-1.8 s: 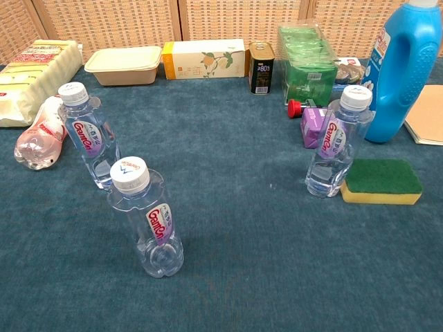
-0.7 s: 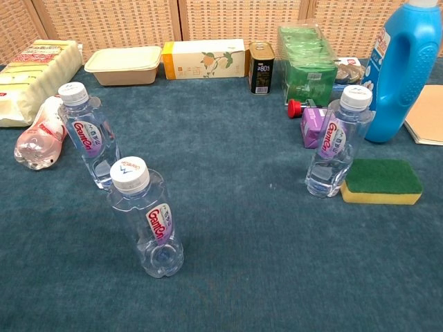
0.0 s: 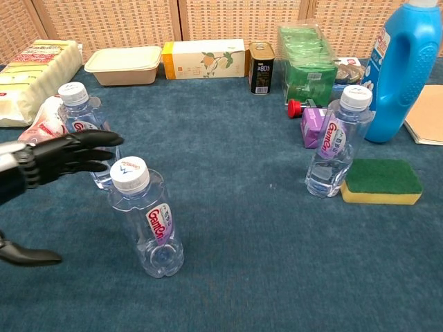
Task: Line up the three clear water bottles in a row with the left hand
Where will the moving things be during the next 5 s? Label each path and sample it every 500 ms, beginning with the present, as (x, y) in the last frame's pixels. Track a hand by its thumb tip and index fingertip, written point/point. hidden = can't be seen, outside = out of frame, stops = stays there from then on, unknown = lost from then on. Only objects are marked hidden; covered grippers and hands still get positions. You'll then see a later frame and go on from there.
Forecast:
clear water bottle with white cap: (147, 219) (147, 219) (148, 199) (169, 152) (223, 125) (266, 131) (271, 137) (268, 139) stops
five-fingered robot hand: (61, 259)/(123, 140) (138, 258)/(180, 153) (164, 221)/(178, 176) (195, 167)/(195, 141) (248, 140)/(242, 107) (288, 145)/(281, 110) (292, 151)/(285, 115) (294, 148)/(300, 95) (293, 113)/(298, 38) outside outside

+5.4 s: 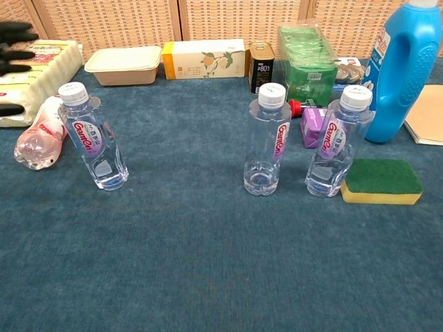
clear water bottle with white cap: (93, 137) (93, 137) (93, 137) (92, 131) (159, 114) (197, 127) (204, 135) (205, 138) stops
five-fingered robot hand: (24, 109)/(32, 26) (82, 146)/(87, 71) (112, 145)/(118, 101) (117, 136)/(122, 119) (185, 121)/(188, 106) (224, 135)/(223, 119) (230, 142)/(228, 127) (232, 152)/(233, 122) (214, 149)/(217, 94) (195, 145)/(199, 66) outside

